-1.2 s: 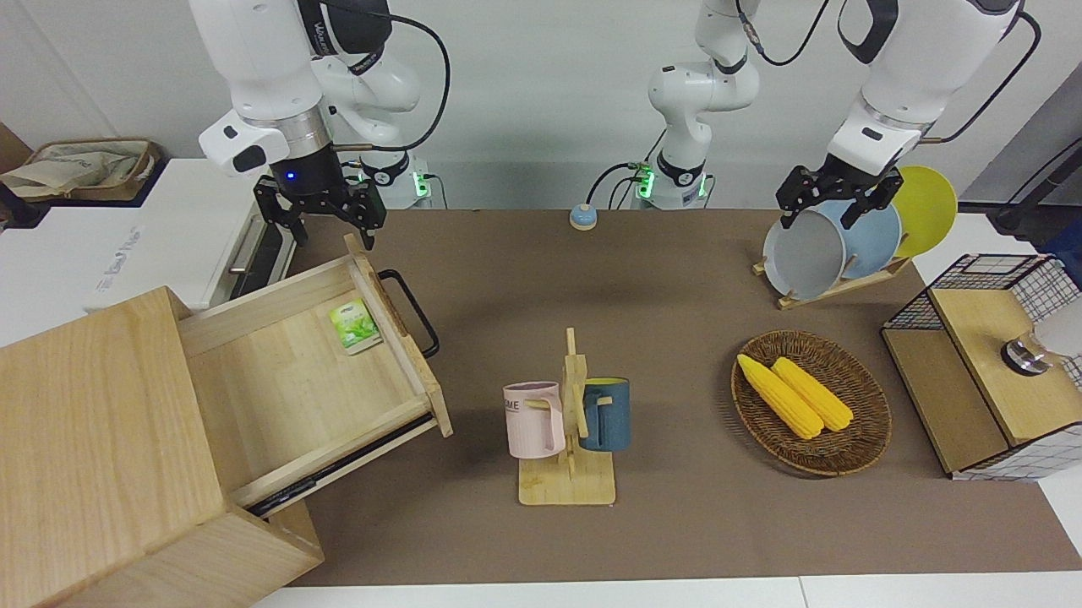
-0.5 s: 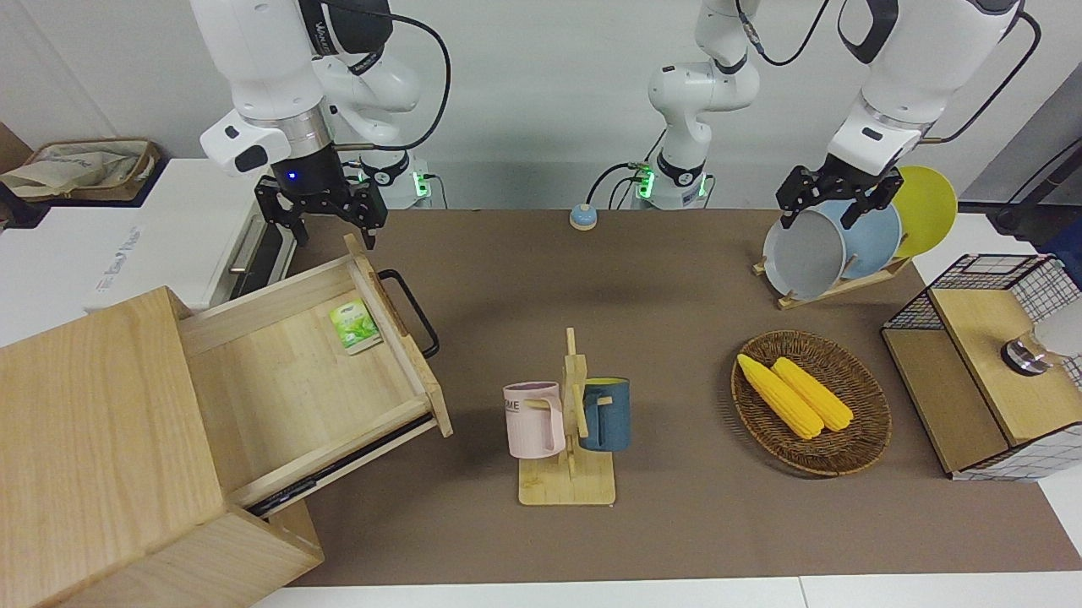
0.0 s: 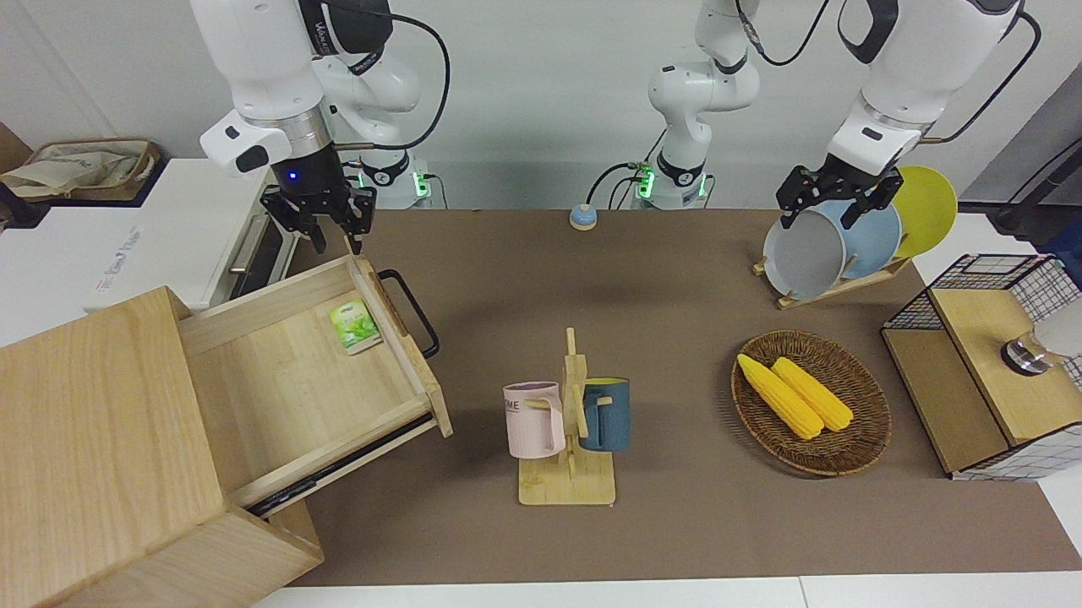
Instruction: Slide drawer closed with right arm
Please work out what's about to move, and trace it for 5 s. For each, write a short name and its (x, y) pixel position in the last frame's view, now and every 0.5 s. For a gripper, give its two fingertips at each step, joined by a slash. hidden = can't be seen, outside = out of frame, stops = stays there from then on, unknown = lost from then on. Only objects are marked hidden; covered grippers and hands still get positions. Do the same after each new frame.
wooden drawer with black handle: (304, 375) (304, 375) (304, 375) (304, 375) (304, 375) (304, 375) (304, 375) (304, 375) (304, 375) (294, 380) (276, 388)
small green packet: (355, 326) (355, 326) (355, 326) (355, 326) (355, 326) (355, 326) (355, 326) (355, 326) (355, 326) (344, 331) (325, 339)
robot's right gripper: (322, 248)/(357, 249) (340, 250)/(340, 250) (340, 248)/(340, 248) (345, 221)/(345, 221) (412, 206)/(412, 206) (455, 222)/(456, 222) (474, 275)/(474, 275) (476, 307)/(476, 307) (462, 325)/(463, 326) (436, 337)/(437, 337) (407, 345)/(407, 346)

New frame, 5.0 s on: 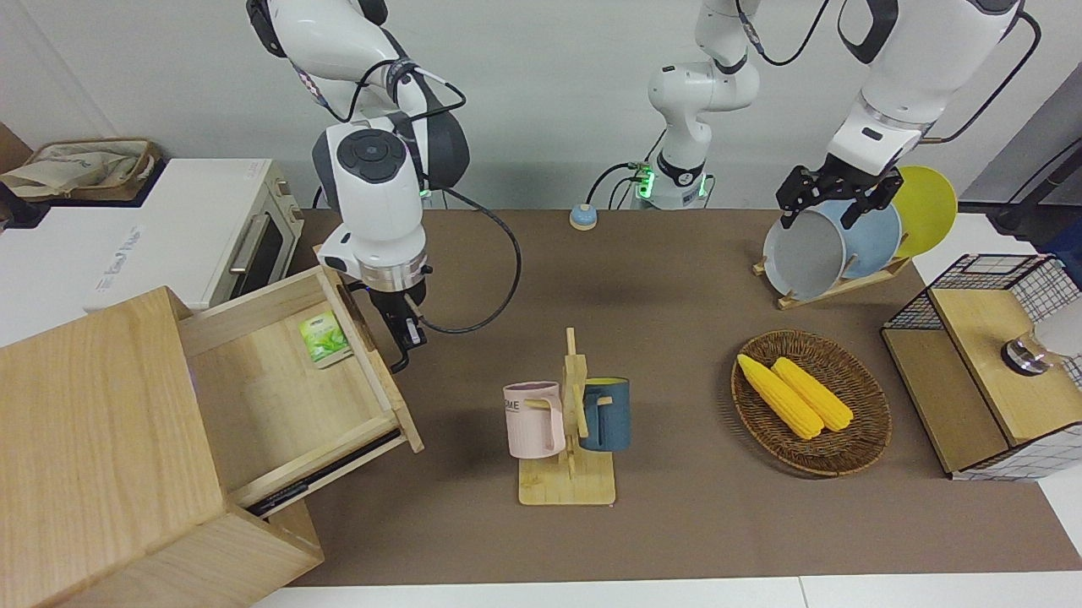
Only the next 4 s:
wooden drawer with black handle: (276, 388) (231, 409) (191, 428) (154, 446) (127, 459) stops
small green packet: (325, 339) (280, 358) (240, 376) (211, 388) hidden hidden hidden hidden hidden
robot's right gripper: (407, 345)/(407, 346) (367, 354)/(367, 354) (327, 366)/(327, 367) (295, 376)/(295, 376) (272, 381)/(272, 381) (275, 382)/(275, 383) (342, 360)/(342, 360) (388, 285)/(388, 285) (356, 256)/(357, 256)

